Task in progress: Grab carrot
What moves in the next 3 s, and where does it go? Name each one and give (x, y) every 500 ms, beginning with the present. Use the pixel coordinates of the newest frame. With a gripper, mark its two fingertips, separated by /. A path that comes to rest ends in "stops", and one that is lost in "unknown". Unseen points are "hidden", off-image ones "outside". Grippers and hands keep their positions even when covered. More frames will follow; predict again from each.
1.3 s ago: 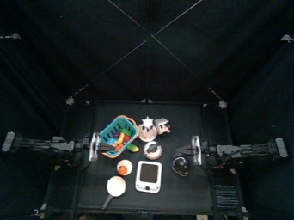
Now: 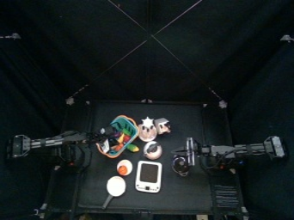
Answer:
robot's left gripper: (120, 141)/(121, 144) (119, 140)/(121, 149) (119, 143)/(121, 151) (121, 144)/(123, 153) (121, 144)/(123, 153) (121, 144)/(123, 151) (121, 143)/(122, 150)

